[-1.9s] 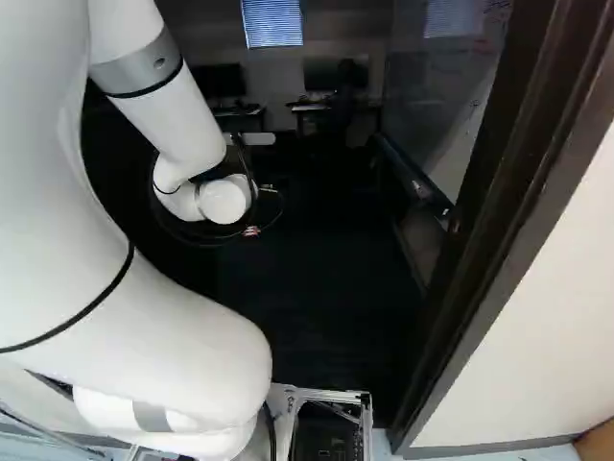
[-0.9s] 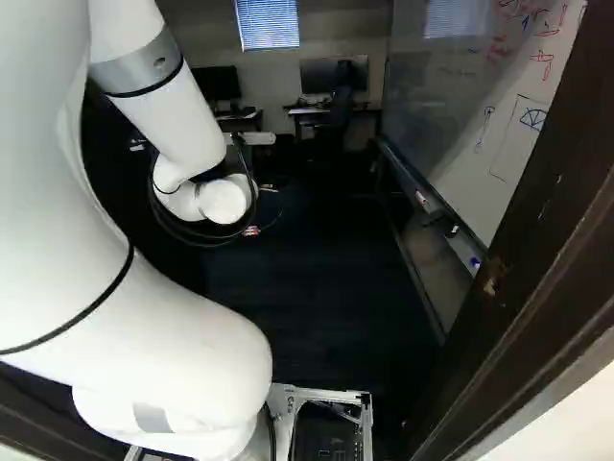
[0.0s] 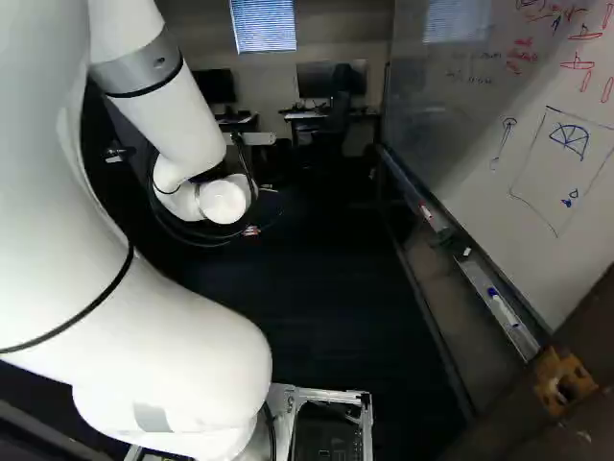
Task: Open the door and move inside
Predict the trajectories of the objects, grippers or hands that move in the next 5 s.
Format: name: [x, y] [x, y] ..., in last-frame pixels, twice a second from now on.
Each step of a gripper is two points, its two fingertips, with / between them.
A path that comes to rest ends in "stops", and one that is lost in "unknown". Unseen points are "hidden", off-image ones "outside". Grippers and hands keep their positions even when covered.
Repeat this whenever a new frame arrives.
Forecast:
black robot gripper: [226, 175]/[257, 175] [226, 175]/[257, 175] [226, 175]/[257, 175] [226, 175]/[257, 175] [226, 175]/[257, 175] [226, 175]/[257, 175] [226, 175]/[257, 175] [226, 175]/[257, 175] [229, 180]/[260, 180] [232, 185]/[264, 185] [236, 192]/[268, 192]

